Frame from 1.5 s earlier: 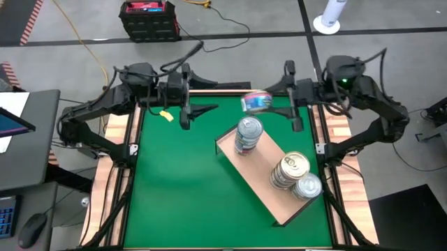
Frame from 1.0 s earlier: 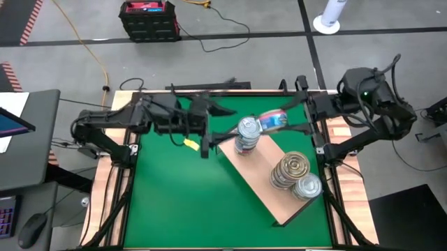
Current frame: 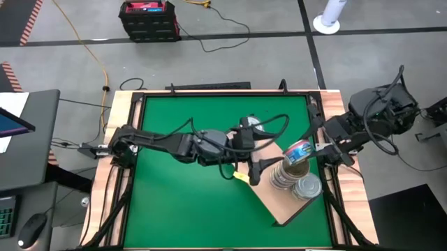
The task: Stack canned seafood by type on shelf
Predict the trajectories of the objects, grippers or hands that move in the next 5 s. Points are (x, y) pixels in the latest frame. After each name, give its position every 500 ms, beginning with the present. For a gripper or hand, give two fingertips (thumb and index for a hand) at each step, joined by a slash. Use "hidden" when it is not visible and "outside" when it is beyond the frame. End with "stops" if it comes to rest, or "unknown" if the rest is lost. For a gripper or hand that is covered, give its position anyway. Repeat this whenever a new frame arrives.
small can with pink and blue label: (298, 152) (298, 154) (299, 157) (300, 159) (298, 157) (297, 159) (293, 158) (296, 159) stops
robot's left gripper: (277, 135)/(283, 156) (279, 136)/(285, 155) (277, 133)/(284, 150) (275, 129)/(283, 145) (275, 129)/(282, 146) (275, 130)/(282, 146) (276, 133)/(283, 150) (278, 138)/(283, 155) (278, 137)/(283, 154) (276, 141)/(282, 157) (274, 141)/(280, 156)
robot's right gripper: (305, 158)/(297, 145) (307, 160)/(299, 147) (312, 165)/(308, 154) (306, 168)/(303, 159) (301, 165)/(299, 156) (301, 168)/(299, 159) (295, 169)/(292, 161) (300, 171)/(296, 162) stops

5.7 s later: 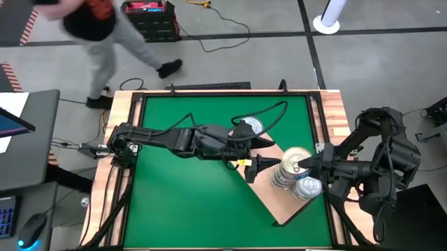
robot's left gripper: (275, 144)/(280, 160) (276, 147)/(280, 163) (275, 148)/(280, 163) (275, 147)/(280, 163) (273, 144)/(278, 160) (261, 137)/(267, 153) (257, 142)/(261, 155) (247, 142)/(249, 152) (248, 153)/(249, 160) (220, 143)/(221, 148) (197, 139)/(198, 143)
robot's right gripper: (303, 172)/(299, 163) (304, 174)/(300, 165) (306, 176)/(300, 165) (306, 176)/(299, 163) (320, 174)/(314, 153) (335, 149)/(327, 126) (335, 143)/(325, 122) (334, 141)/(323, 122) (333, 136)/(322, 119) (331, 126)/(322, 110) (329, 122)/(318, 111)

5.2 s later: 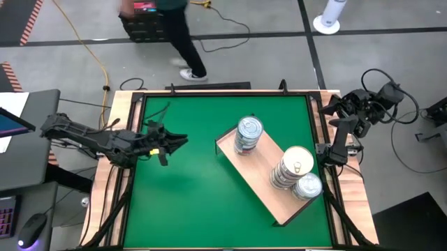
robot's left gripper: (188, 136)/(189, 139) (170, 132)/(171, 135) (160, 128)/(160, 131) (159, 129)/(159, 132) (159, 130)/(160, 133) (158, 130)/(158, 132) (157, 134)/(157, 134) stops
robot's right gripper: (329, 122)/(319, 110) (328, 121)/(319, 110) (329, 133)/(316, 122) (327, 137)/(315, 125) (316, 133)/(306, 121) (304, 130)/(296, 119) (298, 128)/(292, 120) (287, 126)/(289, 117) (282, 129)/(287, 120) stops

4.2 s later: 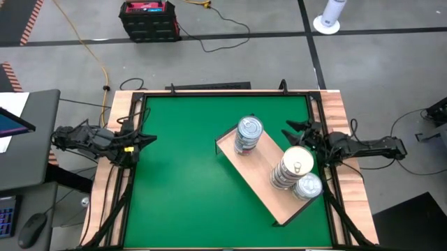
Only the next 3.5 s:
human hand: outside outside outside outside outside (6, 215)/(23, 203) (14, 231)/(33, 213) (14, 233)/(33, 216)

